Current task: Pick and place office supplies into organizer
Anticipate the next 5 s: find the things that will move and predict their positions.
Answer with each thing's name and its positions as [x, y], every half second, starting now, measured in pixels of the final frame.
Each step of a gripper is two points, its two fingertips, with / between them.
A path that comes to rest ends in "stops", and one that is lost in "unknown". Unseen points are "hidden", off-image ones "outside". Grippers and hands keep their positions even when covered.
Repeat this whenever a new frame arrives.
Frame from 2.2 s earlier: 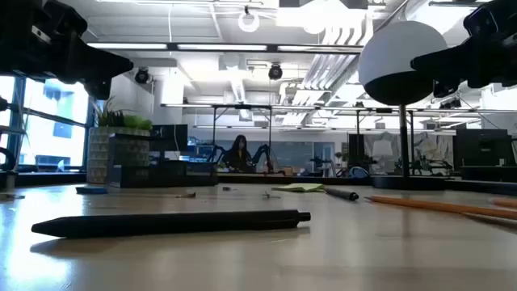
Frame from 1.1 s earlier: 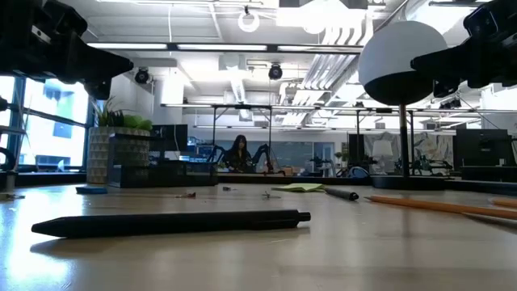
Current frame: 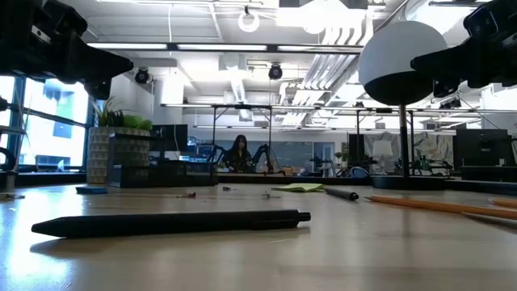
robot's left gripper: [130, 66]/[129, 64] [130, 64]/[129, 63] [130, 63]/[128, 62] [126, 43]/[124, 41] [125, 43]/[123, 41] [125, 4]/[123, 2] [163, 10]/[158, 3] [180, 18]/outside [177, 22]/[169, 9] [176, 25]/[169, 13] [175, 31]/[167, 19]
robot's right gripper: [412, 63]/[410, 64] [412, 63]/[410, 64] [411, 63]/[410, 65] [406, 64]/[405, 65] [395, 57]/[392, 63] [365, 36]/[363, 44] [331, 39]/[331, 46] [310, 45]/[309, 53] [294, 52]/[295, 64] [273, 106]/[276, 112] [258, 169]/[261, 168]

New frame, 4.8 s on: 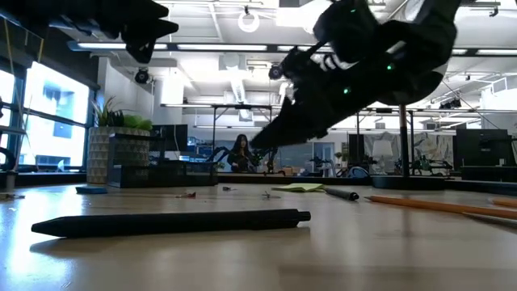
robot's left gripper: [176, 27]/[168, 15] [175, 32]/[167, 20] [175, 33]/[167, 21] [175, 33]/[167, 21] [175, 33]/[167, 22] [175, 41]/[169, 30] stops
robot's right gripper: [250, 150]/[254, 151] [265, 175]/[267, 173] [263, 189]/[264, 187] [267, 195]/[268, 192] [266, 194]/[267, 192] [265, 193]/[267, 192] [265, 193]/[266, 191] [258, 206]/[260, 204] [267, 207]/[267, 204] [270, 209]/[271, 206] [271, 209]/[271, 208]

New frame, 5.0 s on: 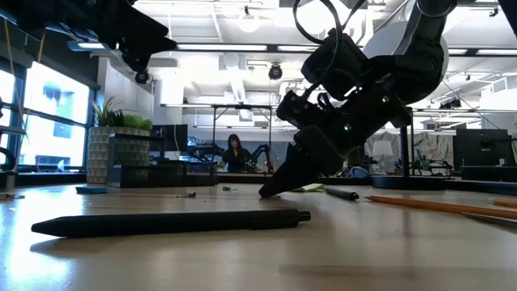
robot's left gripper: [174, 44]/[168, 34] [174, 38]/[167, 28] outside outside outside outside [132, 7]/outside [141, 25]/[132, 13] [168, 70]/[164, 61] [182, 117]/[183, 110] [195, 118]/[201, 115]
robot's right gripper: [271, 209]/[271, 208] [233, 167]/[234, 167] [169, 110]/[172, 111] [136, 125]/[139, 126] [143, 130]/[149, 131] [156, 141]/[163, 141] [178, 163]/[184, 163] [233, 144]/[238, 146] [292, 141]/[297, 143] [313, 153]/[319, 152] [314, 143]/[319, 142]

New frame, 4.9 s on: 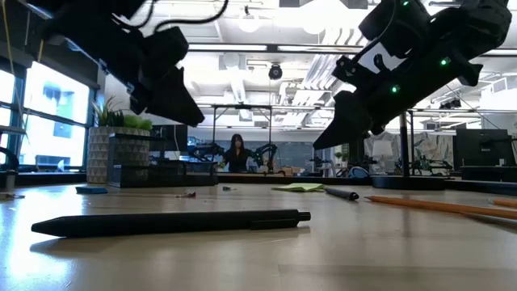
small pink binder clip: [187, 195] [187, 195] [187, 195] [187, 195] [187, 195] [187, 195] [187, 195] [187, 195] [169, 195] [67, 197] [67, 197]
robot's left gripper: [197, 123]/[203, 120] [188, 137]/[195, 134] [199, 181]/[207, 179] [195, 191]/[203, 189] [192, 192]/[198, 192] [191, 191]/[197, 191] [198, 199]/[205, 201] [197, 204]/[198, 205] [185, 198]/[187, 199] [172, 169]/[173, 169] [110, 169]/[105, 168]
robot's right gripper: [313, 146]/[319, 145] [310, 130]/[316, 130] [311, 131]/[316, 131] [314, 137]/[320, 136] [314, 137]/[320, 136] [314, 137]/[320, 136] [315, 139]/[321, 137] [317, 141]/[323, 140] stops

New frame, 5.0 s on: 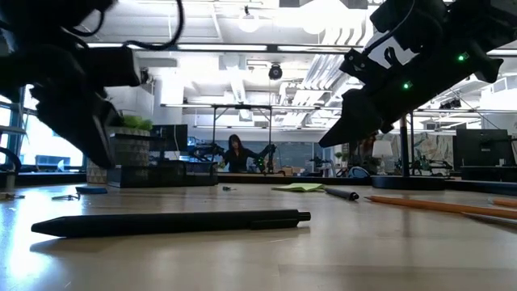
small pink binder clip: [67, 197] [67, 197] [67, 197] [67, 197] [67, 197] [69, 197] [73, 198] [81, 203] [89, 208] stops
robot's left gripper: [110, 169]/[105, 168] [85, 179]/[70, 180] [76, 195]/[64, 198] [75, 201]/[65, 205] [73, 202]/[63, 206] [68, 204]/[65, 205] [70, 197]/[64, 199] [95, 167]/[95, 167] [120, 132]/[119, 131] [109, 168]/[86, 156] [121, 206]/[105, 206]

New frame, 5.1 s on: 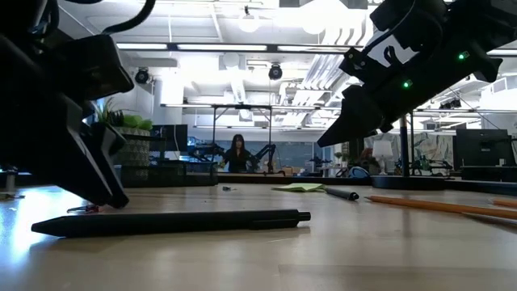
robot's left gripper: [121, 208]/[106, 208] [96, 214]/[79, 216] [102, 212]/[89, 215] [107, 210]/[95, 213] [107, 211]/[95, 215] [111, 208]/[100, 213] [125, 147]/[118, 148] [102, 160]/[90, 160] [79, 163]/[72, 164] [50, 162]/[46, 165] [14, 175]/[4, 175]
robot's right gripper: [318, 144]/[323, 143] [318, 144]/[323, 143] [318, 144]/[323, 143] [318, 144]/[323, 143] [318, 144]/[323, 143] [318, 144]/[323, 143] [318, 144]/[323, 143] [314, 140]/[319, 140] [285, 112]/[288, 113] [275, 110]/[277, 112] [282, 114]/[284, 116]

